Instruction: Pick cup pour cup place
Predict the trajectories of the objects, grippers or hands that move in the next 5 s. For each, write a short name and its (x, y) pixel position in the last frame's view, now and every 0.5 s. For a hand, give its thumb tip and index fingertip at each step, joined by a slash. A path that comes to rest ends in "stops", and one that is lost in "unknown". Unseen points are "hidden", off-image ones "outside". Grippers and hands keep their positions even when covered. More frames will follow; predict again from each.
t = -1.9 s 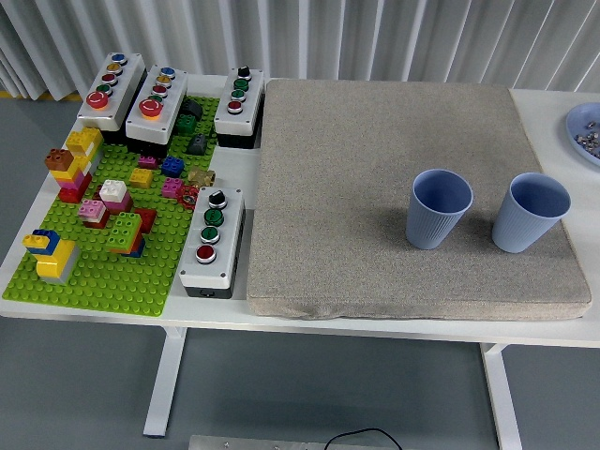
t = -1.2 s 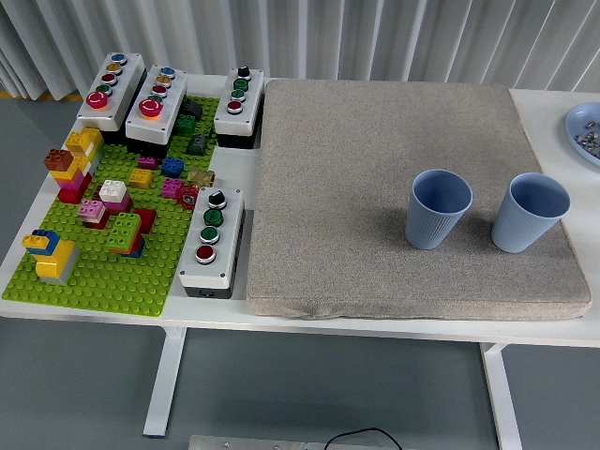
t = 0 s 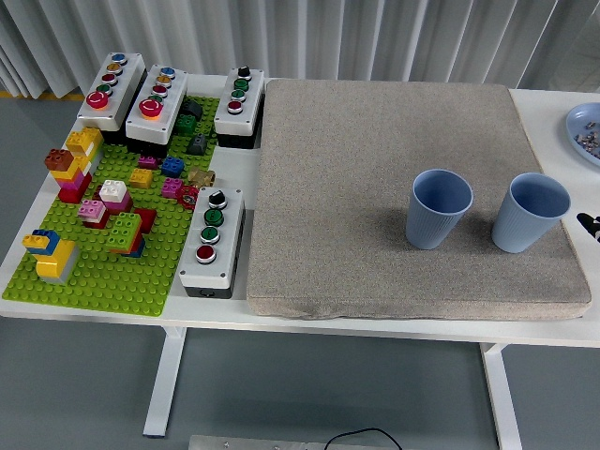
smooth light blue cup: (531, 212) (531, 212) (531, 212) (531, 212) (531, 212) (531, 212) (531, 212) (530, 211) (529, 211) (527, 212) (528, 187)
black and white robot hand: (578, 216)/(598, 200) (546, 234)/(584, 208) (536, 235)/(575, 207) (526, 239)/(566, 209) (519, 238)/(562, 206) (516, 234)/(560, 203) (506, 229)/(552, 199) (498, 222)/(545, 195) (497, 218)/(541, 193) (496, 217)/(539, 192) (495, 195)/(538, 167)

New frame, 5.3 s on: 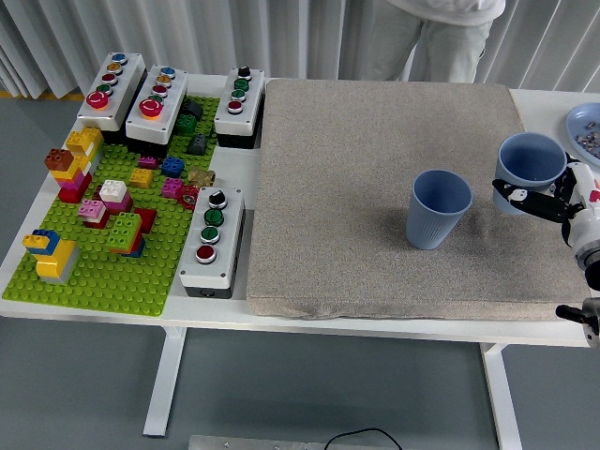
smooth light blue cup: (529, 172) (530, 161) (499, 159) (499, 157) (499, 151) (497, 151) (496, 153) (495, 154) (490, 153) stops
black and white robot hand: (494, 183)/(538, 152) (494, 174)/(539, 140) (466, 179)/(509, 137) (467, 177)/(510, 134) (469, 173)/(512, 126) (468, 174)/(509, 124) (467, 176)/(506, 125) (468, 181)/(500, 124) (467, 184)/(493, 122) (468, 186)/(488, 120) (471, 188)/(483, 122)

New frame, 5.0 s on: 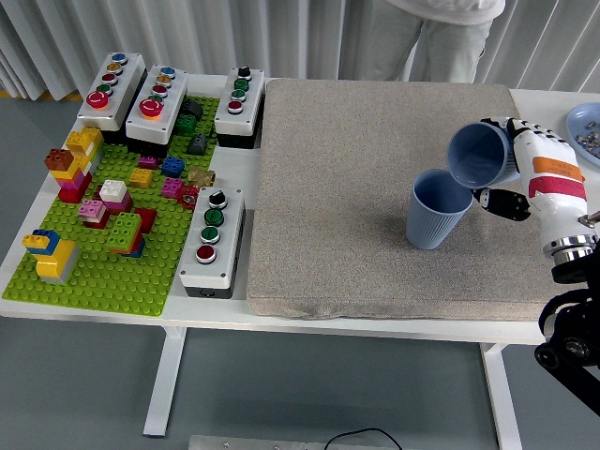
smooth light blue cup: (487, 156) (487, 155) (489, 155) (492, 153) (495, 150) (496, 150) (497, 150) (499, 148) (494, 149) (488, 151) (479, 153)
black and white robot hand: (471, 188)/(483, 122) (473, 188)/(482, 121) (476, 187)/(483, 121) (481, 185)/(486, 119) (487, 182)/(489, 116) (489, 182)/(490, 117) (492, 181)/(492, 116) (494, 179)/(494, 114) (489, 180)/(488, 114) (482, 182)/(482, 117) (475, 185)/(473, 119)

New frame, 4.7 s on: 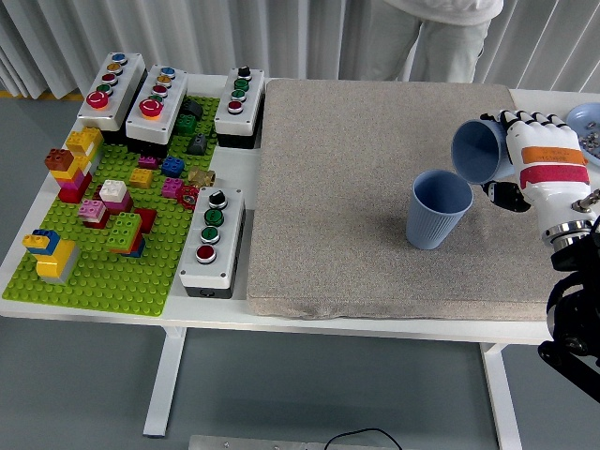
smooth light blue cup: (487, 151) (474, 154) (470, 153) (474, 147) (475, 145) (475, 147) (474, 148) (482, 144) (490, 147) (522, 158) (541, 178)
black and white robot hand: (481, 183)/(481, 117) (471, 186)/(467, 120) (469, 185)/(463, 118) (473, 179)/(467, 110) (474, 177)/(468, 109) (474, 179)/(467, 110) (473, 180)/(466, 111) (476, 176)/(477, 108) (471, 177)/(489, 114) (493, 175)/(529, 131) (507, 184)/(554, 156)

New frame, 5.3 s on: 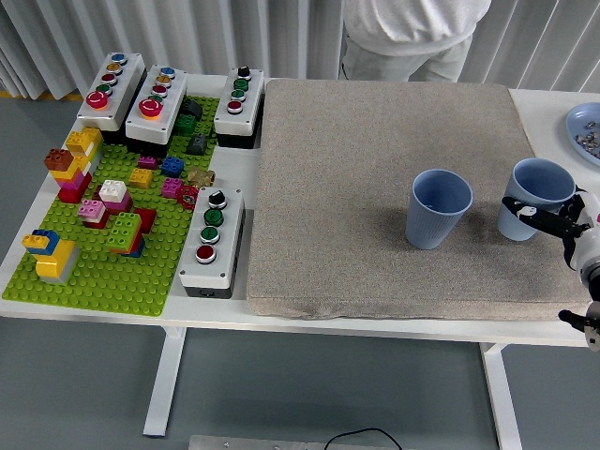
smooth light blue cup: (535, 198) (530, 197) (525, 194) (526, 203) stops
black and white robot hand: (503, 200)/(550, 177) (498, 200)/(545, 176) (493, 199)/(539, 174) (495, 206)/(540, 184) (490, 210)/(536, 187) (489, 215)/(536, 190) (491, 217)/(538, 192) (492, 218)/(539, 191) (492, 215)/(539, 188) (494, 214)/(541, 186) (501, 217)/(547, 187)

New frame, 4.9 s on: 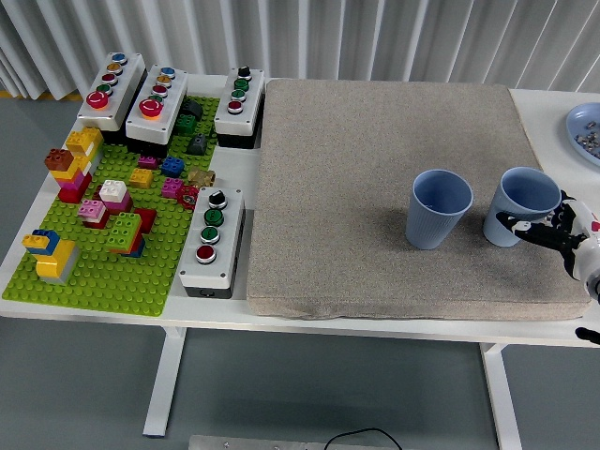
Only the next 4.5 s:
black and white robot hand: (498, 216)/(545, 185) (514, 223)/(558, 194) (515, 242)/(556, 209) (565, 204)/(592, 186) outside outside outside outside outside outside

